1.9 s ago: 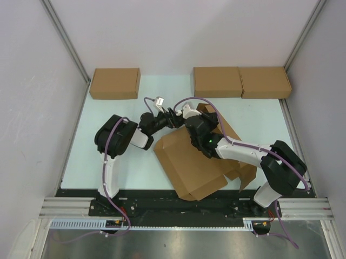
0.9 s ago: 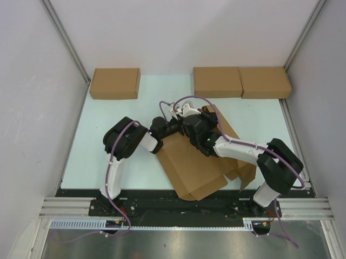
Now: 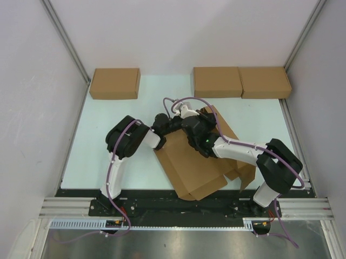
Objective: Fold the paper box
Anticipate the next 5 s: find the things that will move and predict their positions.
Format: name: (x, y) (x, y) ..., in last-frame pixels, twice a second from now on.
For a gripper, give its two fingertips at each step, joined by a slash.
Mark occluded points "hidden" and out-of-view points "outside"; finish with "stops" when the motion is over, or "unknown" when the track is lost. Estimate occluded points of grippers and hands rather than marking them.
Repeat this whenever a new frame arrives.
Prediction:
unfolded brown cardboard box: (204, 154) (204, 155) (213, 154) (221, 154) (220, 155) (219, 156) (219, 156) (218, 157) (216, 158) stops
robot's left gripper: (200, 120)/(205, 124) (201, 122)/(203, 123) (201, 121)/(203, 123) (202, 121)/(203, 122) (203, 122)/(204, 123) (203, 122)/(204, 123) (203, 122)/(205, 124) (205, 121)/(210, 125) (207, 119)/(208, 119) (208, 119)/(208, 119) (205, 117)/(208, 120)
robot's right gripper: (215, 114)/(215, 114) (211, 118)/(214, 115) (209, 116)/(215, 112) (207, 116)/(214, 111) (227, 101)/(238, 99) (229, 103)/(239, 102) (226, 105)/(236, 105) (224, 106)/(233, 105) (223, 107)/(233, 106) (220, 107)/(230, 107) (219, 108)/(229, 107)

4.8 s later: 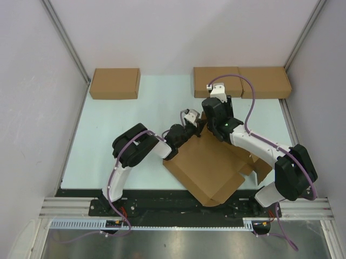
unfolded brown cardboard box: (216, 159) (216, 160) (216, 159) (216, 157) (216, 156) (206, 147) (199, 142) stops
robot's left gripper: (207, 119)/(207, 119) (207, 117)/(207, 117) (200, 119)/(207, 123) (207, 116)/(209, 116) (205, 115)/(205, 115) (185, 106)/(185, 106) (175, 106)/(183, 109) (174, 112)/(181, 114) (177, 113)/(177, 113) stops
robot's right gripper: (220, 107)/(229, 107) (218, 108)/(228, 107) (218, 108)/(228, 107) (218, 108)/(227, 107) (215, 108)/(226, 106) (215, 107)/(226, 106) (211, 107)/(222, 106) (210, 107)/(221, 105) stops

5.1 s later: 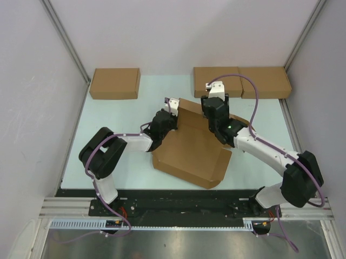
robot's right gripper: (210, 105)/(222, 104) (234, 108)/(248, 109) (232, 124)/(245, 123) (230, 121)/(239, 119) (233, 119)/(236, 119) (231, 122)/(231, 122) (224, 126)/(231, 129) (236, 137)/(245, 140) (233, 144)/(241, 147) (234, 140)/(241, 143) (234, 137)/(235, 138)

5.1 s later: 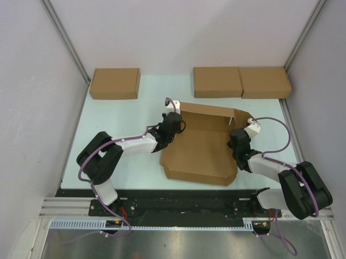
robot's left gripper: (176, 121)/(176, 121) (176, 121)/(176, 121) (176, 121)/(176, 121) (176, 121)/(176, 121) (176, 121)/(176, 121) (176, 121)/(176, 121) (176, 121)/(176, 121) (175, 121)/(175, 121) (172, 121)/(172, 121) (169, 121)/(169, 121) (169, 121)/(169, 121)
robot's right gripper: (234, 137)/(235, 138) (225, 138)/(225, 138) (223, 137)/(231, 140) (255, 125)/(264, 130) (258, 121)/(263, 127) (238, 121)/(244, 125) (235, 125)/(241, 128) (245, 133)/(251, 136) (234, 156)/(235, 157) (233, 153)/(233, 153) (234, 149)/(238, 151)

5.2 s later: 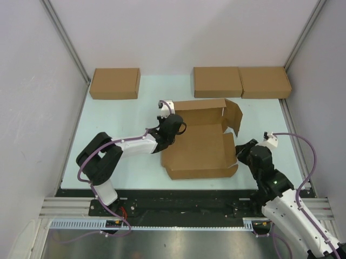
unfolded brown cardboard box: (201, 139) (200, 139) (200, 140) (199, 138) (198, 139) (198, 140) (197, 142) (197, 143) stops
robot's left gripper: (169, 121)/(169, 121) (167, 122)/(167, 122) (166, 123)/(166, 123) (164, 124)/(164, 124) (163, 125)/(163, 125) (163, 125)/(163, 125) (164, 125)/(164, 125) (162, 128)/(162, 128) stops
robot's right gripper: (237, 147)/(239, 148) (233, 149)/(233, 149) (237, 153)/(237, 153) (242, 140)/(243, 141) (247, 126)/(251, 129) (239, 130)/(240, 130) (230, 154)/(230, 154) (233, 151)/(233, 151) (236, 145)/(237, 147) (244, 128)/(246, 130) (239, 123)/(241, 125)

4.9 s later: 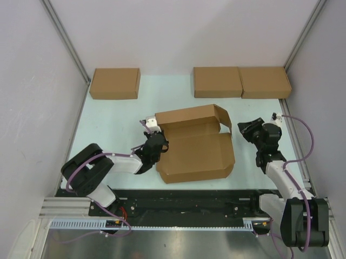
unfolded brown cardboard box: (195, 144) (196, 145) (195, 147) (195, 149) (196, 154) (199, 150) (201, 147) (203, 144) (203, 141) stops
robot's left gripper: (162, 129)/(162, 129) (163, 128)/(163, 128) (163, 128)/(163, 128) (163, 131)/(163, 131) (170, 130)/(170, 130) (171, 126)/(171, 126) (174, 123)/(174, 123) (179, 117)/(179, 117) (182, 112)/(182, 112) stops
robot's right gripper: (240, 123)/(242, 126) (236, 141)/(236, 141) (232, 153)/(232, 154) (232, 155)/(232, 155) (232, 154)/(233, 155) (237, 139)/(240, 141) (245, 141)/(248, 144) (250, 140)/(255, 144) (251, 134)/(258, 139) (257, 136)/(262, 142) (246, 134)/(251, 139)

